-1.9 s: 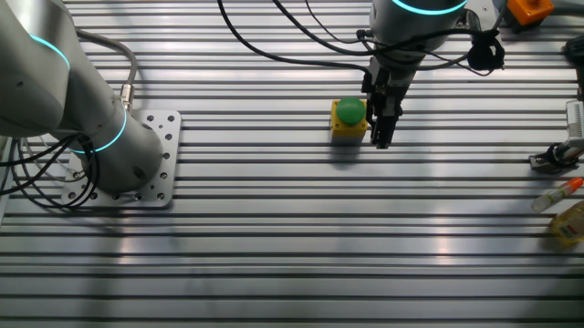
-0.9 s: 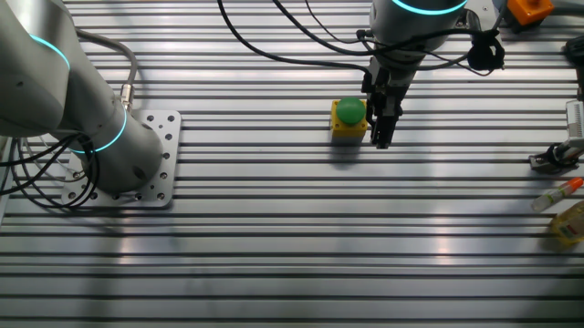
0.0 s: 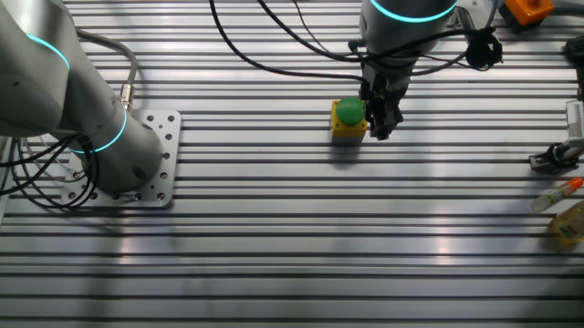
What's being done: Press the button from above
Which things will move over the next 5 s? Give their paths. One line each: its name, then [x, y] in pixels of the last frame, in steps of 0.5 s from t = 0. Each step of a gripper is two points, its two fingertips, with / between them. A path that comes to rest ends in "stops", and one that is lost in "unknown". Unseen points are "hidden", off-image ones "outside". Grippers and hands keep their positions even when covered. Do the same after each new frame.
gripper: [369, 110]/[375, 131] [372, 120]/[373, 122] [373, 121]/[373, 121] [378, 112]/[378, 112] [383, 102]/[383, 102] stops

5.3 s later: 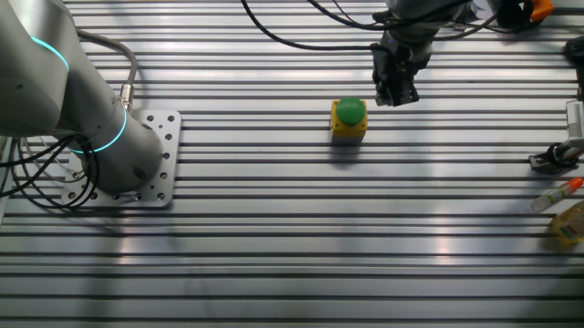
gripper: [381, 102]/[381, 102] [382, 102]/[382, 102] [382, 102]/[382, 102] [383, 102]/[383, 102] [382, 102]/[382, 102] [383, 98]/[383, 98] [375, 85]/[375, 85] [369, 81]/[369, 81] [364, 82]/[364, 82] [357, 84]/[357, 84] [355, 88]/[355, 88]

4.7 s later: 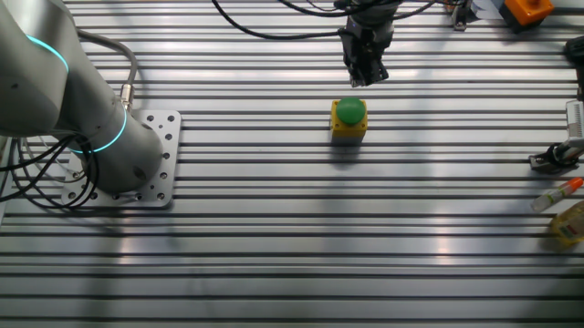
gripper: [356, 84]/[356, 84] [353, 89]/[353, 89] [353, 91]/[353, 91] [352, 90]/[352, 90] [352, 90]/[352, 90] [352, 90]/[352, 90] [353, 90]/[353, 90] [352, 91]/[352, 91] [351, 91]/[351, 91] stops

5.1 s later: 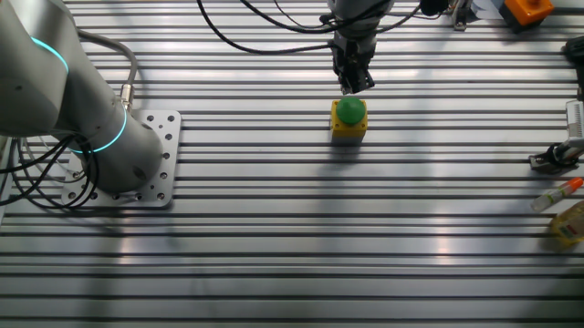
gripper: [347, 92]/[347, 92] [347, 96]/[347, 96] [345, 99]/[345, 99] [346, 102]/[346, 102] [346, 103]/[346, 103] [346, 103]/[346, 103] [345, 100]/[345, 100] [345, 91]/[345, 91] [344, 86]/[344, 86] [343, 77]/[343, 77] [338, 67]/[338, 67]

